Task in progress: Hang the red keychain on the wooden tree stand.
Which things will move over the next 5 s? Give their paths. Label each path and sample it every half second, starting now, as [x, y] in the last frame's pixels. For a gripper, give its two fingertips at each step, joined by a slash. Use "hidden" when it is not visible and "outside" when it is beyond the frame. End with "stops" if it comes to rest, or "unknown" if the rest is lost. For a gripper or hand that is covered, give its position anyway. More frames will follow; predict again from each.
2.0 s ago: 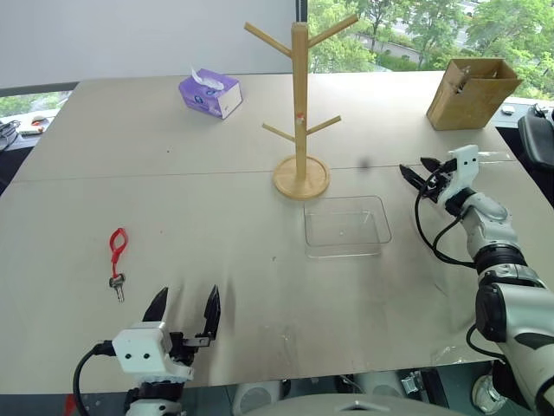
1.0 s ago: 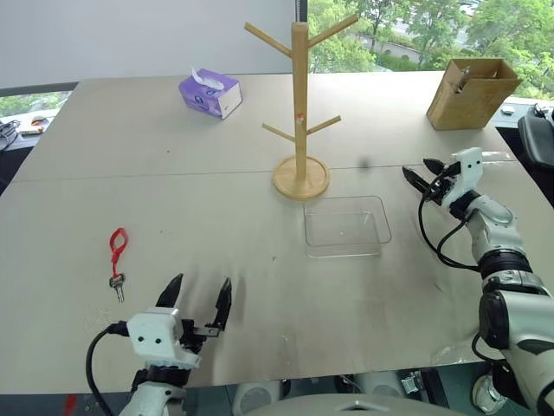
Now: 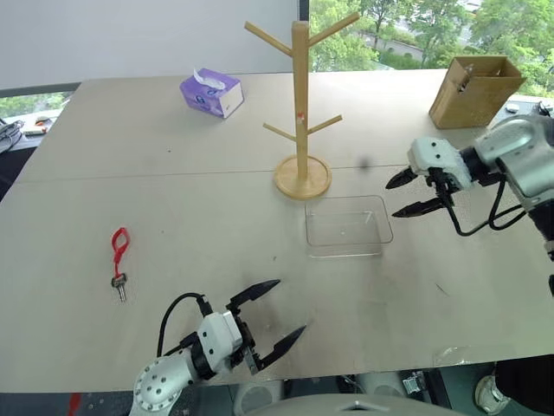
clear plastic container: [346, 227] [346, 227] [346, 227] [354, 216] [419, 170] [454, 163] [466, 164] [478, 165] stops
left gripper: [280, 280]/[306, 325] [286, 278]/[313, 324] [293, 273]/[322, 321] [289, 257]/[319, 300] [289, 231]/[323, 267] [250, 227]/[286, 250] [199, 219]/[243, 224] [149, 211]/[199, 198] [114, 243]/[161, 230] [99, 255]/[146, 245] [97, 247]/[145, 240]
right gripper: [391, 215]/[385, 188] [357, 228]/[351, 204] [339, 206]/[338, 201] [348, 192]/[348, 187] [437, 164]/[438, 159] [438, 186]/[440, 171] [413, 217]/[415, 190] [388, 249]/[390, 210] [379, 268]/[378, 226] [374, 275]/[372, 231] [370, 275]/[369, 231]

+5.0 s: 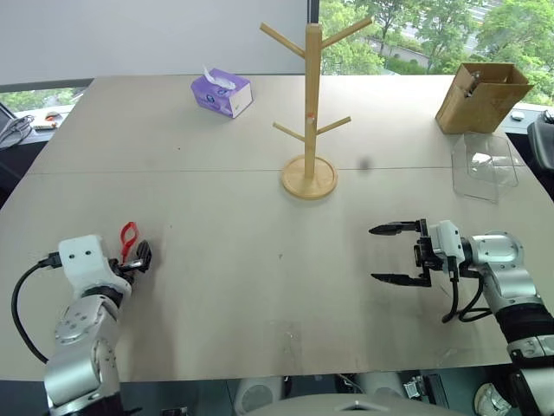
red keychain with keys: [126, 258] [126, 258] [121, 259] [230, 199] [291, 160] [311, 140] [307, 138] [304, 137] [304, 133] [305, 132] [303, 141]
left gripper: [97, 247]/[145, 240] [107, 248]/[137, 243] [114, 248]/[125, 246] [225, 197]/[231, 198] [287, 159]/[292, 163] [307, 139]/[314, 144] [303, 136]/[309, 140] [298, 133]/[304, 136] [297, 125]/[303, 128] [298, 123]/[304, 126] [289, 142]/[298, 146]
right gripper: [370, 275]/[369, 231] [370, 267]/[369, 224] [370, 263]/[369, 221] [372, 247]/[376, 206] [379, 211]/[385, 164] [383, 193]/[391, 143] [384, 190]/[391, 140] [384, 188]/[392, 138] [383, 186]/[392, 137] stops

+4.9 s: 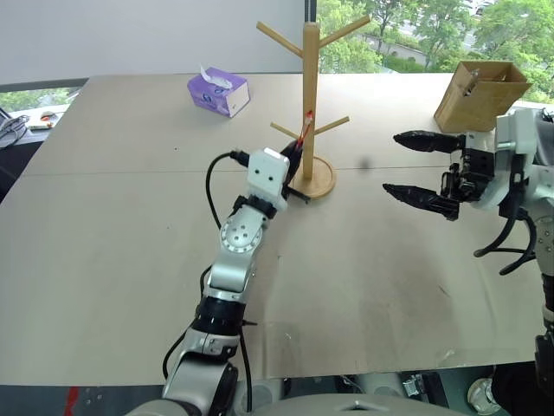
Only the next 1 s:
left gripper: [298, 140]/[303, 143] [255, 153]/[279, 157] [213, 166]/[255, 171]
right gripper: [383, 185]/[393, 137] [385, 174]/[402, 134] [387, 163]/[411, 131]

